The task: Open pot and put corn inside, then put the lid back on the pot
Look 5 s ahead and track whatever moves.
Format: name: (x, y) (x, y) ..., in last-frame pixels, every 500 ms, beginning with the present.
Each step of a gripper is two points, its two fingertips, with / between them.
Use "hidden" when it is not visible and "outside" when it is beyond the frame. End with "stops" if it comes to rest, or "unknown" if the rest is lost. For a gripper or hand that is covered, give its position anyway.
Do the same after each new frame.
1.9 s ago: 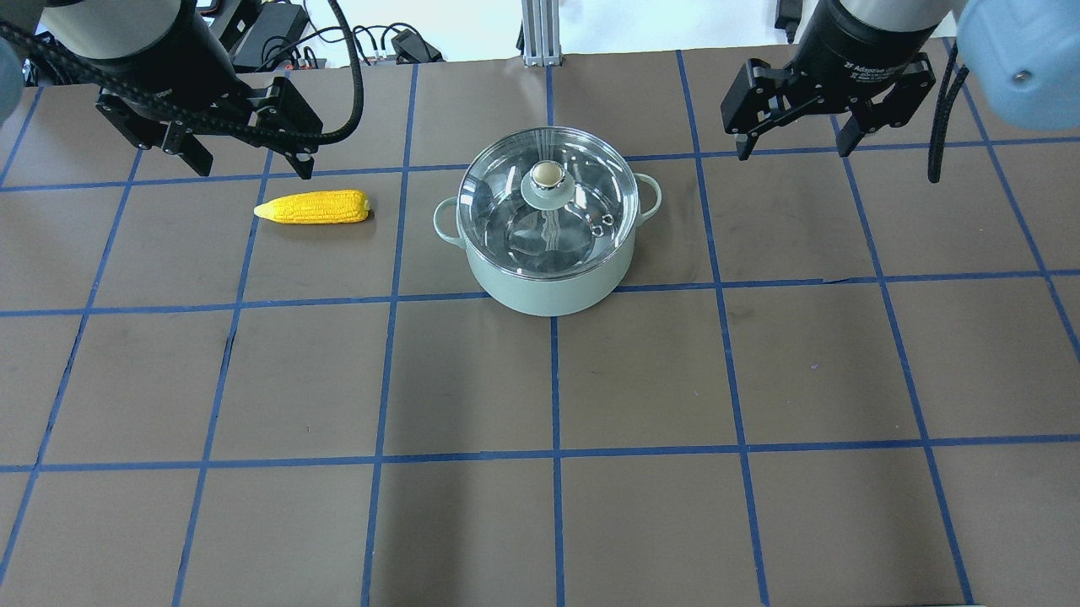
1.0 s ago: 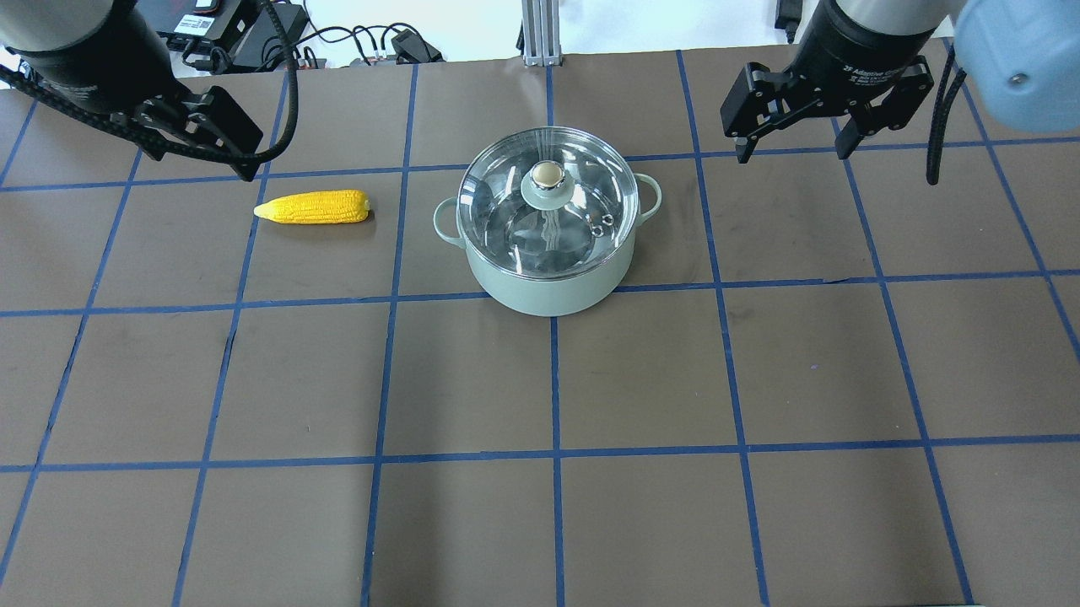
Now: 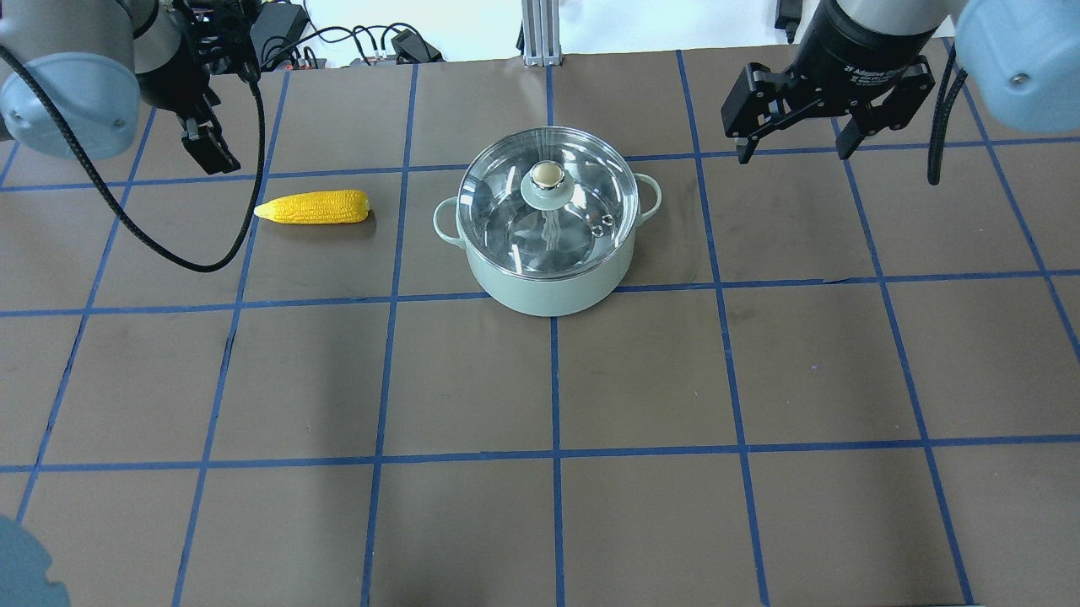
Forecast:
yellow corn cob: (314, 207) (314, 207) (314, 207) (314, 207) (306, 205) (295, 201) (284, 197) (253, 181) (235, 172) (252, 163) (338, 153)
glass pot lid: (547, 201) (547, 201) (547, 201) (547, 201) (547, 201) (547, 201) (547, 201) (547, 201) (549, 195) (589, 177) (683, 165)
robot's left gripper: (213, 107)/(232, 167) (251, 133)/(251, 189) (272, 155)/(267, 206) (302, 181)/(297, 228) (308, 190)/(303, 236) (310, 199)/(306, 231) (278, 189)/(275, 211) (244, 172)/(241, 192) (229, 167)/(225, 189) (239, 160)/(235, 183) (326, 151)/(325, 175)
robot's right gripper: (747, 156)/(839, 152) (747, 158)/(839, 154) (730, 132)/(819, 133) (629, 112)/(707, 120) (539, 147)/(608, 157) (517, 165)/(583, 169) (523, 172)/(587, 172) (530, 174)/(576, 175) (532, 171)/(567, 172) (559, 139)/(597, 139) (661, 121)/(707, 120)

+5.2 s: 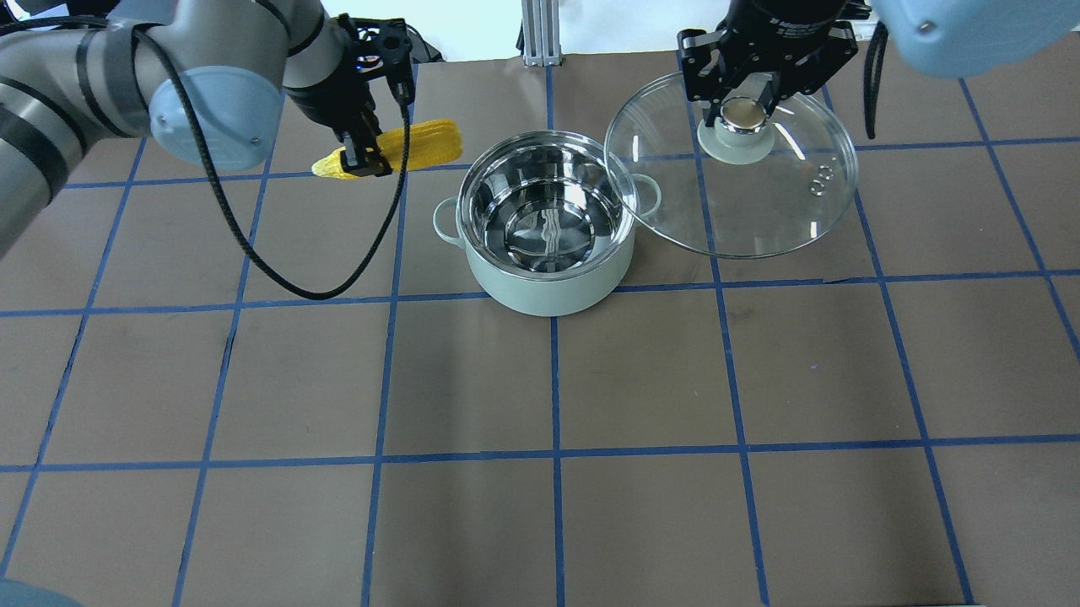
yellow corn cob: (390, 150) (479, 155) (524, 170) (538, 183) (541, 193) (555, 221) stops
glass pot lid: (731, 164) (764, 174) (768, 178) (769, 179) (769, 179) (769, 179) (768, 180) (758, 181) (671, 185) (584, 190) (545, 194)
robot's left gripper: (376, 149)/(378, 172) (476, 157)/(482, 180) (521, 167)/(527, 188) (528, 183)/(535, 203) (525, 175)/(536, 206) (513, 149)/(533, 198) (473, 131)/(508, 175) (301, 135)/(358, 156) (219, 156)/(301, 152) (210, 186)/(296, 167) (240, 200)/(326, 183)
robot's right gripper: (703, 119)/(750, 117) (747, 130)/(795, 127) (749, 134)/(797, 130) (750, 134)/(798, 131) (749, 134)/(797, 131) (749, 134)/(797, 131) (748, 137)/(797, 134) (744, 136)/(791, 132) (672, 115)/(716, 113) (551, 141)/(589, 142) (530, 163)/(565, 164)

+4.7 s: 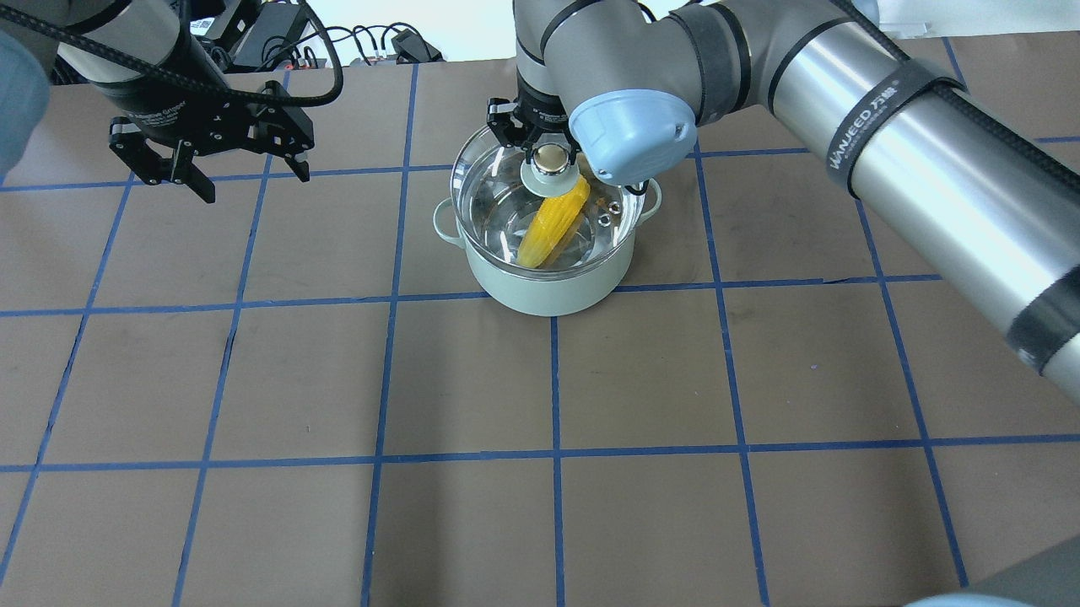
robot's left gripper: (219, 196)/(304, 176) (247, 201)/(333, 186) (248, 201)/(335, 193) (252, 199)/(337, 192) (252, 195)/(336, 187) (257, 187)/(341, 179) (255, 188)/(339, 180) (254, 189)/(339, 181) (253, 188)/(338, 181) (252, 187)/(338, 180) (248, 200)/(333, 193)
robot's right gripper: (536, 158)/(573, 159) (527, 160)/(562, 161) (529, 168)/(564, 169) (532, 181)/(566, 181) (530, 170)/(565, 170) (533, 173)/(567, 171) (534, 174)/(568, 173) (535, 176)/(569, 175) (521, 171)/(588, 167) (582, 145)/(660, 142) (711, 171)/(801, 167)

